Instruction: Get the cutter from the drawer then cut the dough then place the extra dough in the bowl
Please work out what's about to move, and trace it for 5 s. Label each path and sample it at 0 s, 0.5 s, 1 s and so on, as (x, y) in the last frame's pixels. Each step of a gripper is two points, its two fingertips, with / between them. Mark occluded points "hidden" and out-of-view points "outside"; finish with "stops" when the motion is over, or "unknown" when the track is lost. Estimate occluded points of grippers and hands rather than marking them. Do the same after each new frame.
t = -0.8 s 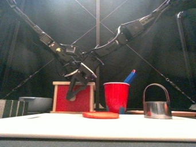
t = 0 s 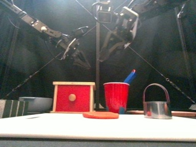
round metal cutter with handle: (157, 104) (157, 104) (157, 105) (157, 105) (135, 98) (112, 92) (100, 90) (100, 94) (101, 99) stops
left gripper: (90, 67)/(89, 68) (85, 63)/(83, 65) (79, 58)/(77, 61) (73, 54)/(71, 57) (69, 55)/(68, 57) (65, 55)/(64, 58) (63, 55)/(61, 59) (61, 55)/(60, 58) (60, 55)/(58, 58) (64, 54)/(62, 57) (68, 53)/(66, 56)
right gripper: (100, 60)/(102, 61) (118, 70)/(119, 71) (136, 80)/(135, 81) (155, 90)/(152, 91) (134, 84)/(131, 85) (113, 78)/(111, 79) (100, 75)/(99, 77) (100, 78)/(98, 80) (99, 81)/(98, 83) (103, 66)/(101, 71) (106, 52)/(104, 60)

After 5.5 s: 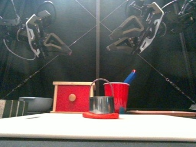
left gripper: (71, 52)/(70, 54) (77, 56)/(75, 60) (82, 60)/(81, 66) (87, 64)/(86, 71) (93, 71)/(92, 77) (97, 85)/(93, 90) (96, 89)/(93, 92) (97, 92)/(94, 95) (98, 95)/(95, 98) (99, 98)/(96, 100) (98, 97)/(95, 100)
right gripper: (110, 37)/(107, 48) (112, 46)/(110, 56) (114, 55)/(112, 63) (114, 65)/(113, 72) (109, 76)/(109, 82) (110, 82)/(109, 88) (108, 86)/(107, 92) (108, 90)/(108, 94) (108, 94)/(108, 97) (107, 98)/(109, 100) (107, 98)/(109, 100)

